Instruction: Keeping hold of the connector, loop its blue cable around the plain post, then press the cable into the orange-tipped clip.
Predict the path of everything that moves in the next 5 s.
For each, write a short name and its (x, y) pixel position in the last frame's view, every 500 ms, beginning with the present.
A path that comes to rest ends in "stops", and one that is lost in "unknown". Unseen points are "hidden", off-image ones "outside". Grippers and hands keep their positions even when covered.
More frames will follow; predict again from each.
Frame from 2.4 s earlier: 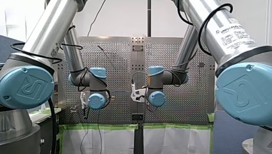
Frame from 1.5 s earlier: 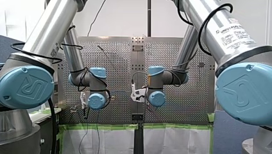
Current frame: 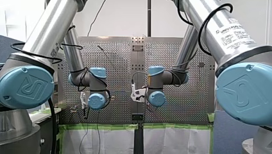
blue cable with connector: (99, 114) (99, 114) (99, 114) (100, 114) (100, 114) (98, 118) (97, 120) (97, 120) (97, 116) (97, 109) (97, 100)
robot's left gripper: (107, 94) (107, 94) (107, 94) (107, 94) (107, 94) (104, 100) (104, 101) (104, 101) (106, 98) (104, 88) (103, 72)
robot's right gripper: (146, 91) (146, 91) (146, 91) (146, 91) (146, 91) (145, 97) (145, 98) (145, 98) (143, 98) (141, 78) (139, 57)

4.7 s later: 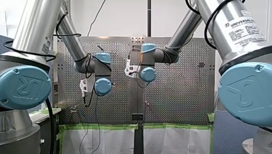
blue cable with connector: (97, 106) (96, 97) (92, 88) (88, 80) (88, 77) (87, 77) (85, 79) (84, 80) (84, 82) (84, 84) (84, 86)
robot's left gripper: (104, 82) (103, 66) (100, 48) (96, 27) (94, 21) (92, 24) (88, 31) (82, 39) (80, 48) (84, 51) (86, 57)
robot's right gripper: (139, 70) (140, 48) (143, 38) (140, 47) (138, 38) (137, 32) (136, 36) (136, 39) (138, 44) (140, 51) (137, 58)

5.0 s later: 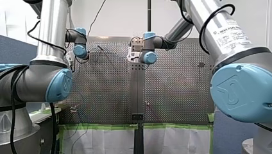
blue cable with connector: (84, 86) (88, 89) (91, 92) (94, 93) (95, 93) (97, 92) (100, 91) (102, 91) (103, 89) (102, 87) (102, 86)
robot's left gripper: (86, 57) (90, 67) (90, 68) (91, 69) (91, 69) (91, 69) (91, 69) (91, 69) (91, 69) (90, 71) (89, 74)
robot's right gripper: (137, 58) (135, 68) (135, 84) (135, 99) (136, 113) (145, 133) outside (165, 139) (165, 127) (166, 118) (167, 109)

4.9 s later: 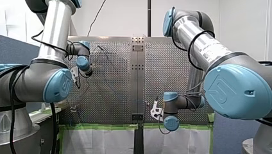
robot's left gripper: (90, 73) (87, 74) (84, 75) (80, 71) (83, 71) (84, 66) (85, 59) (81, 40) (86, 25) (94, 30) (100, 35)

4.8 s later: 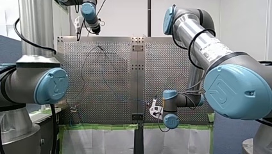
robot's left gripper: (98, 31) (97, 41) (95, 44) (93, 44) (90, 42) (90, 41) (96, 40) (107, 47) (120, 56) (117, 54) (113, 55)

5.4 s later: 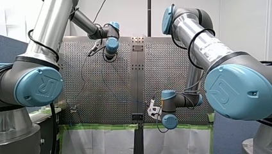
robot's left gripper: (110, 57) (107, 61) (106, 62) (102, 64) (102, 67) (103, 74) (104, 85) (106, 90) (107, 91) (111, 97) (115, 108)

